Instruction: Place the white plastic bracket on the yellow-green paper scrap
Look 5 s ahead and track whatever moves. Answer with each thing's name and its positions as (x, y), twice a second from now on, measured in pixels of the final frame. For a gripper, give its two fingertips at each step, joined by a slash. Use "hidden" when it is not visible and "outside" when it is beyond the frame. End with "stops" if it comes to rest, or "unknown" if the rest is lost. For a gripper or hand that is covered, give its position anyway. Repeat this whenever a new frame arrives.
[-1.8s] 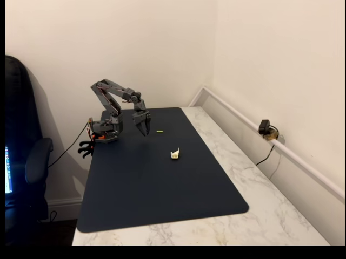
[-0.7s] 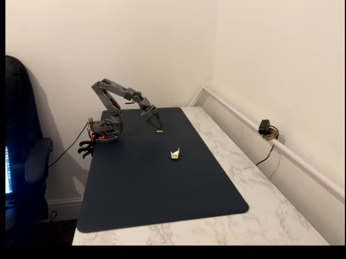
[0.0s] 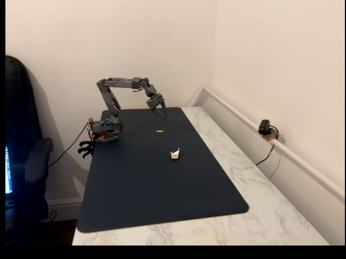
grey robot gripper: (164, 119)/(166, 118) (169, 123)/(171, 121) (172, 128)/(175, 127) (175, 136)/(178, 135) (178, 144)/(182, 143) (179, 139)/(183, 138) (176, 129)/(180, 128) (171, 126)/(175, 125) (169, 131)/(178, 130) (172, 140)/(187, 136) (172, 147)/(188, 143)

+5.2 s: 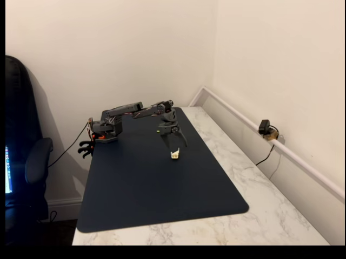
white plastic bracket: (175, 154) (174, 154) (173, 154) (173, 152) (174, 139) (176, 126) (171, 124) (165, 124) (158, 125) (158, 126) (158, 128)
grey robot gripper: (170, 151)/(187, 146) (170, 153)/(183, 149) (169, 155)/(180, 152) (169, 154)/(178, 152) (171, 142)/(179, 139) (172, 129)/(180, 127) (168, 127)/(175, 125) (162, 128)/(168, 125) (156, 128)/(162, 125) (157, 127)/(165, 122) (157, 125)/(168, 120)

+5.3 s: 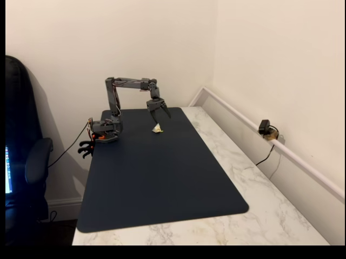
grey robot gripper: (157, 124)/(170, 118) (154, 130)/(158, 129) (150, 136)/(152, 134) (146, 138)/(149, 137) (144, 134)/(146, 133) (144, 132)/(145, 131) stops

